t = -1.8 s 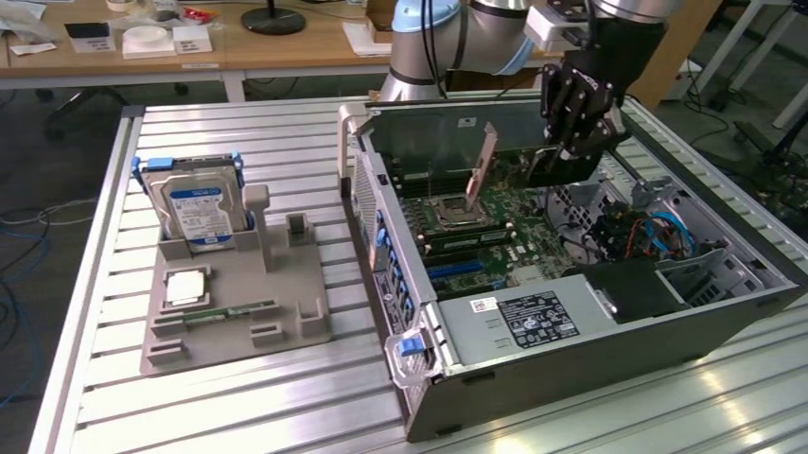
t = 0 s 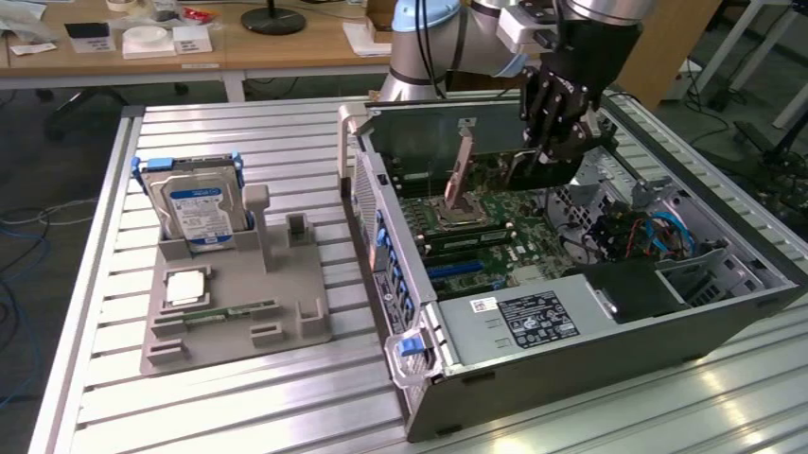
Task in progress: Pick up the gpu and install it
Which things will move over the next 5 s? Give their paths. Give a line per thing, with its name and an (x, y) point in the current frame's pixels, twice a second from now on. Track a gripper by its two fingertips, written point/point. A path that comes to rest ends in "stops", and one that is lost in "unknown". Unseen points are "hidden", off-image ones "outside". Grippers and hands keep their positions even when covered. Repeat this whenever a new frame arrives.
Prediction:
graphics card with metal bracket: (516, 170) (512, 171) (508, 172) (508, 172) (506, 174) (504, 178) (503, 180) (502, 182) stops
gripper: (527, 161)/(534, 171) (519, 162)/(526, 172) (519, 162)/(525, 172) (519, 162)/(525, 172) (518, 164)/(524, 173) (516, 168)/(522, 178) (515, 170)/(521, 180) (514, 172)/(520, 181) stops

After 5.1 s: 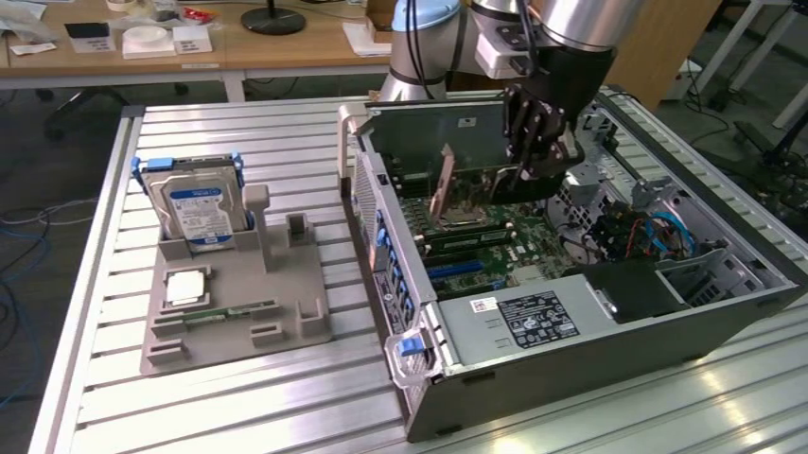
graphics card with metal bracket: (499, 187) (497, 188) (495, 189) (493, 190) (492, 191) (491, 194) (490, 197) (489, 200) (487, 205) stops
gripper: (511, 176)/(517, 186) (510, 177)/(517, 186) (509, 177)/(515, 187) (504, 179)/(510, 189) (503, 182)/(509, 192) (503, 185)/(508, 194) (502, 185)/(508, 195) (501, 189)/(507, 199) (499, 197)/(505, 207) stops

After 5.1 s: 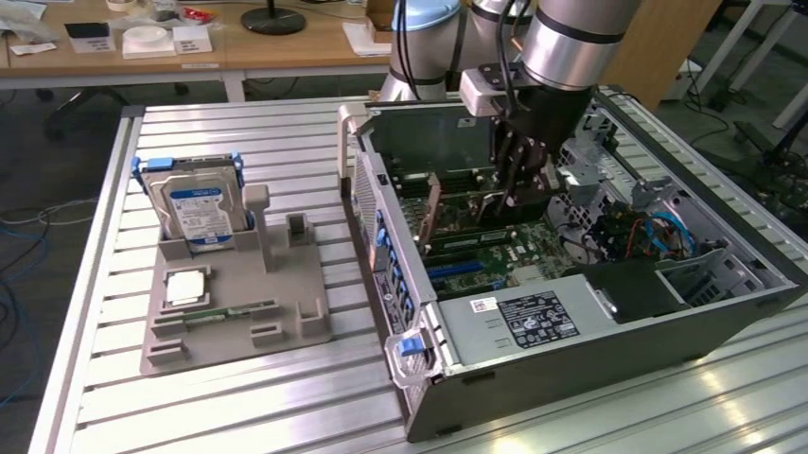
graphics card with metal bracket: (485, 211) (483, 213) (482, 215) (480, 218) (478, 221) (476, 224) (475, 226) stops
gripper: (498, 201)/(504, 210) (497, 203)/(503, 212) (495, 207)/(501, 217) (494, 209)/(499, 219) (493, 212)/(498, 222) (491, 215)/(496, 225) (489, 217)/(494, 227) stops

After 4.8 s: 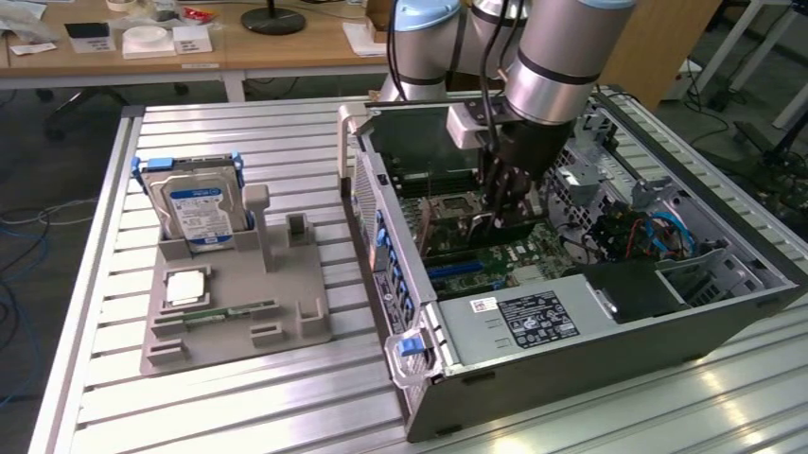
graphics card with metal bracket: (473, 230) (473, 230) (473, 231) (472, 232) (472, 233) (471, 234) (470, 236) (469, 237) (466, 239) stops
gripper: (487, 220)/(492, 230) (487, 221)/(492, 231) (486, 222)/(491, 232) (486, 223)/(491, 233) (485, 224)/(490, 234) (485, 226)/(490, 236) (484, 228)/(489, 238) (483, 229)/(488, 239) (480, 231)/(485, 240) stops

